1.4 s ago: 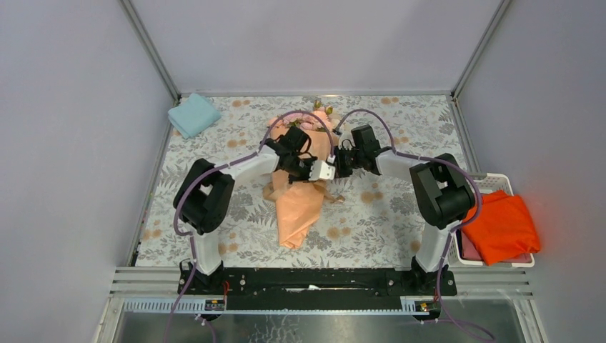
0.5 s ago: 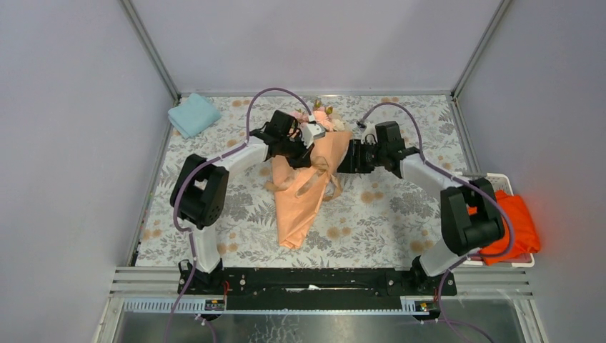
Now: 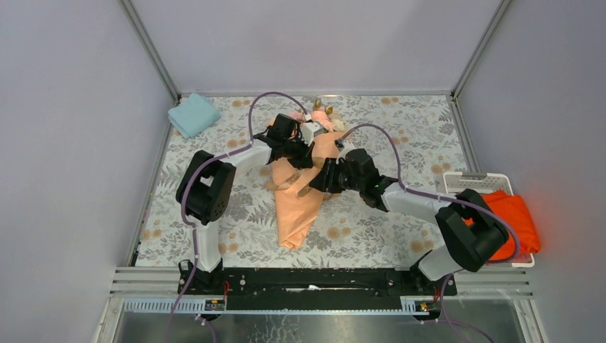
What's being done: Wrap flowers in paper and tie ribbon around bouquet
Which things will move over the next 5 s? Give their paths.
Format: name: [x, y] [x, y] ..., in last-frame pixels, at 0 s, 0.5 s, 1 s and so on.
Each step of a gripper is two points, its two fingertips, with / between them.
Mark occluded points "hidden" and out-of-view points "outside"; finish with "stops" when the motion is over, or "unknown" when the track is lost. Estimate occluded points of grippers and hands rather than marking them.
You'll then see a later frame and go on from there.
robot's left gripper: [312, 165]/[312, 165] [312, 171]/[312, 171] [312, 171]/[312, 171] [313, 172]/[313, 172] [311, 171]/[315, 174] [301, 136]/[317, 147] [293, 159]/[301, 162] [284, 149]/[289, 151] [293, 151]/[298, 153] [293, 148]/[293, 148] [240, 152]/[240, 152]
robot's right gripper: [310, 184]/[316, 184] [307, 183]/[317, 186] [308, 178]/[316, 181] [312, 173]/[320, 176] [319, 174]/[319, 174] [322, 181]/[322, 181] [320, 183]/[320, 183] [331, 182]/[331, 182] [329, 186]/[329, 186] [331, 186]/[331, 186] [389, 185]/[389, 185]

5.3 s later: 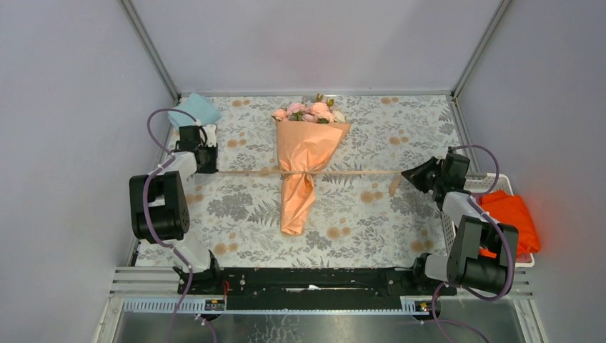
peach paper-wrapped flower bouquet: [307, 155] [298, 156] [293, 156] [293, 156] [295, 155] [308, 151] [313, 152] stops
tan satin ribbon: [305, 172] [295, 176] [288, 178] [287, 176] [289, 176] [302, 174] [311, 175] [327, 178] [327, 180] [325, 182] [322, 182]
robot's left gripper: [214, 169]/[214, 169] [190, 178]/[190, 178] [188, 169]/[207, 173] [235, 160]/[247, 178] [247, 171]/[247, 171] [248, 171]/[248, 171] [248, 174]/[248, 174] [290, 165]/[290, 165] [301, 173]/[301, 173] [300, 173]/[300, 173] [259, 188]/[266, 205]
robot's right gripper: [404, 173]/[404, 173] [432, 173]/[432, 173] [352, 153]/[361, 151] [296, 193]/[305, 181] [306, 184]/[306, 184] [344, 180]/[344, 180] [352, 178]/[352, 178] [347, 169]/[356, 166] [309, 178]/[315, 166] [300, 175]/[301, 172] [303, 172]/[303, 172]

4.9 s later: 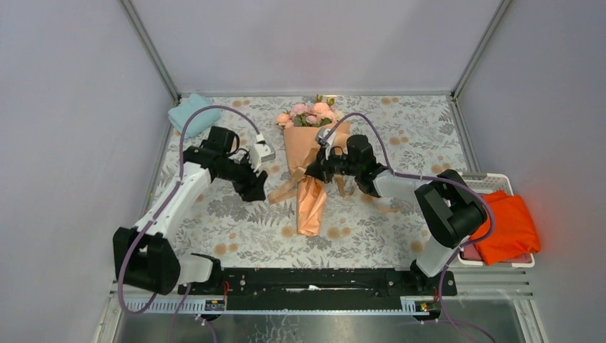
tan satin ribbon: [322, 182] [322, 182] [322, 182] [322, 182] [322, 182] [323, 182] [315, 182] [300, 180] [301, 178] [300, 183] [294, 182]
robot's left gripper: [260, 185]/[267, 199] [290, 174]/[297, 195] [302, 170]/[305, 187] [307, 174]/[307, 174] [306, 176]/[306, 176] [306, 177]/[306, 177] [306, 181]/[306, 181] [305, 185]/[305, 185] [305, 185]/[305, 185] [305, 184]/[305, 184] [302, 176]/[306, 191]
robot's right gripper: [303, 171]/[303, 171] [303, 174]/[303, 174] [300, 172]/[300, 172] [299, 173]/[300, 171] [344, 170]/[357, 167] [371, 205]/[372, 205] [306, 128]/[306, 128] [267, 132]/[273, 129] [306, 160]/[312, 148] [297, 184]/[300, 173] [300, 180]/[300, 180]

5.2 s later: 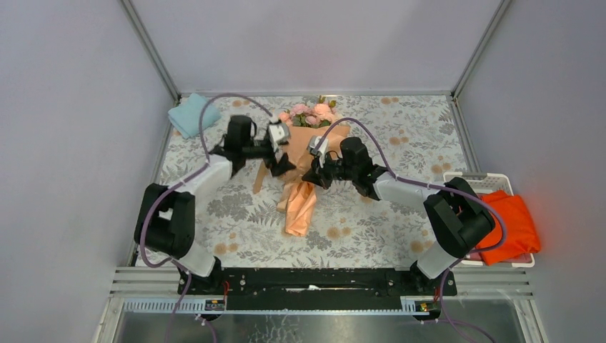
tan satin ribbon: [288, 179] [287, 178] [292, 185] [297, 192] [304, 195] [312, 193] [318, 192] stops
robot's left gripper: [289, 144]/[297, 167] [256, 145]/[270, 158] [261, 166]/[261, 166] [285, 197]/[285, 197] [350, 226]/[350, 226] [335, 188]/[334, 215] [282, 184]/[287, 194] [286, 184]/[289, 196] [297, 180]/[298, 189] stops
robot's right gripper: [302, 178]/[302, 178] [302, 176]/[302, 176] [302, 176]/[302, 176] [304, 166]/[304, 166] [304, 168]/[304, 168] [301, 168]/[301, 168] [278, 175]/[279, 174] [287, 168]/[292, 162] [301, 172]/[305, 168] [301, 175]/[302, 174] [300, 175]/[300, 175]

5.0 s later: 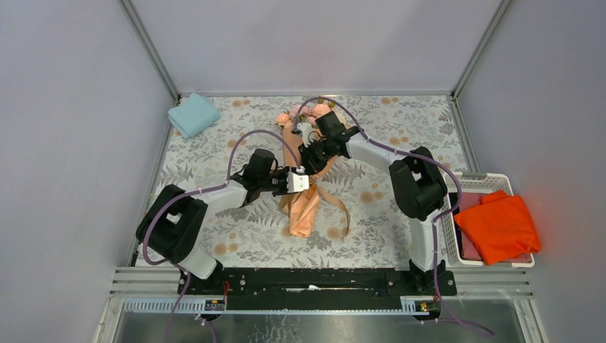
robot's right gripper: [300, 175]/[300, 175] [303, 172]/[303, 172] [302, 175]/[302, 175] [303, 178]/[303, 178] [304, 166]/[310, 163] [304, 178]/[304, 178] [302, 174]/[302, 174] [303, 162]/[307, 160] [302, 179]/[302, 178] stops

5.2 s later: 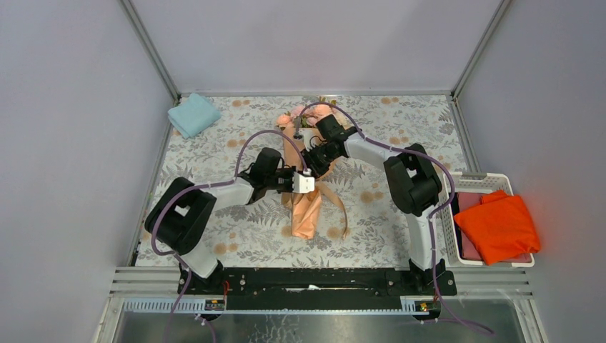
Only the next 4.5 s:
robot's left gripper: [302, 179]/[302, 181] [303, 168]/[302, 185] [304, 181]/[304, 181] [304, 184]/[304, 184] [304, 183]/[304, 183] [309, 183]/[308, 187] [309, 187]/[309, 187] [304, 183]/[301, 194] [308, 182]/[306, 193] [309, 192]/[308, 193]
robot's right gripper: [304, 182]/[304, 182] [304, 179]/[304, 179] [304, 178]/[304, 178] [306, 174]/[306, 174] [306, 174]/[307, 174] [306, 173]/[306, 173] [308, 170]/[308, 170] [308, 171]/[308, 171] [308, 180]/[310, 178] [305, 183]/[307, 181]

